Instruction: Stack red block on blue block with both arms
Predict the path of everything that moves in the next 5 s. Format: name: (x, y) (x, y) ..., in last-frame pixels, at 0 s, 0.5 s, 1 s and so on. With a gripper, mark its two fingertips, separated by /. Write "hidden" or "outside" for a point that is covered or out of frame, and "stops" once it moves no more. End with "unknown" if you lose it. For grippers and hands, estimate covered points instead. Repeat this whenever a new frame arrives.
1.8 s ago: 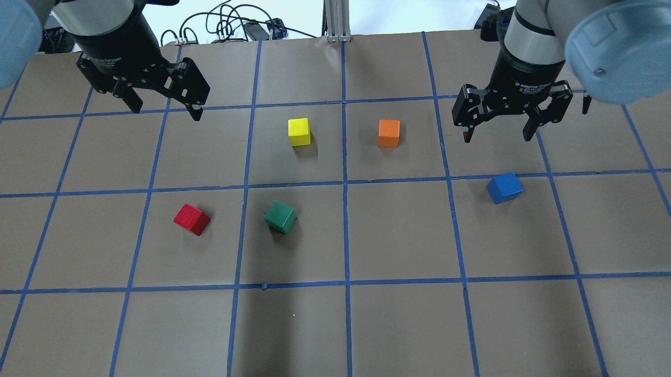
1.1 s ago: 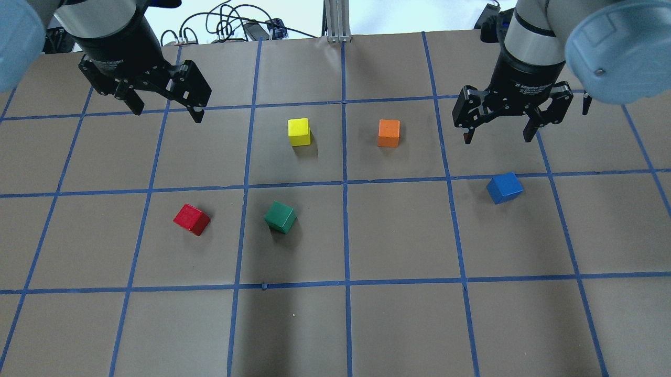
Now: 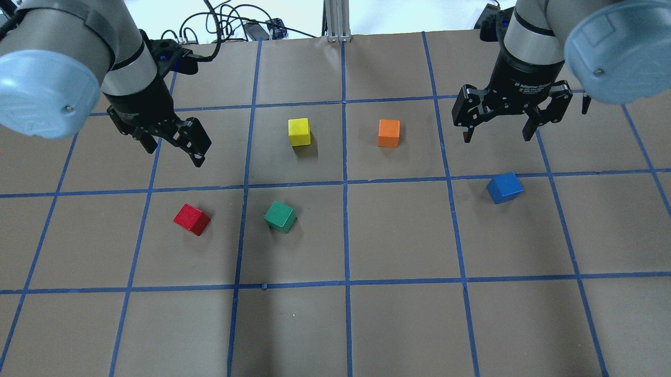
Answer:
red block: (192, 220) (192, 220) (192, 220) (191, 220) (191, 220) (192, 209) (246, 172) (308, 166) (339, 175) (346, 180) (348, 182)
robot's left gripper: (155, 150)/(199, 162) (156, 184)/(192, 199) (165, 211)/(196, 227) (171, 216)/(203, 230) (177, 215)/(202, 225) (185, 199)/(205, 205) (231, 161)/(253, 164) (297, 165)/(320, 164) (327, 174)/(349, 172) (333, 181)/(355, 180) (301, 146)/(340, 142)
robot's right gripper: (469, 138)/(523, 137) (469, 138)/(523, 137) (469, 138)/(523, 137) (469, 138)/(523, 137) (469, 138)/(523, 137) (470, 138)/(524, 137) (470, 138)/(524, 137) (470, 138)/(525, 137) (469, 138)/(523, 136) (465, 135)/(518, 133) (458, 137)/(508, 135)

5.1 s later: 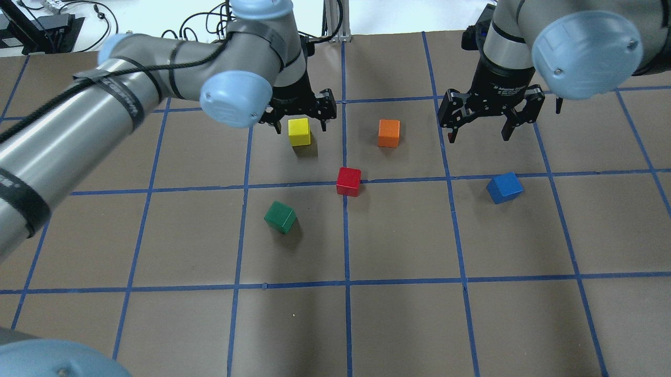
red block: (348, 182) (348, 182) (348, 182) (348, 182) (348, 182) (350, 183) (353, 176) (404, 154) (460, 143) (485, 149) (521, 155)
robot's left gripper: (284, 132)/(325, 129) (211, 110)/(257, 115) (169, 122)/(221, 132) (148, 126)/(202, 134) stops
robot's right gripper: (453, 138)/(503, 136) (399, 136)/(443, 135) (352, 150)/(392, 150) (336, 163)/(374, 163) (333, 171)/(370, 173) (339, 182)/(364, 185) (344, 172)/(366, 176) (388, 145)/(413, 148) (453, 146)/(479, 144) (492, 156)/(515, 152) (510, 158)/(531, 152)

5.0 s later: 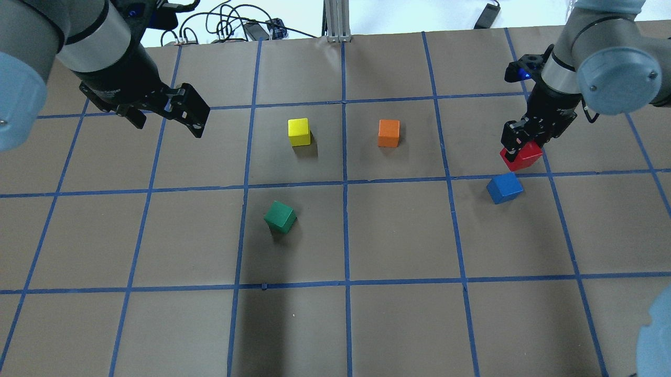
red block: (521, 155) (516, 161) (514, 171) (515, 172) (516, 173) (518, 174) stops
robot's right gripper: (510, 158)/(532, 152) (506, 164)/(527, 157) (504, 173)/(524, 167) (504, 175)/(524, 168) (505, 175)/(525, 169) (507, 177)/(528, 171) (505, 183)/(526, 177) (501, 182)/(531, 174) (504, 170)/(540, 159) (509, 135)/(551, 128) (510, 110)/(558, 103)

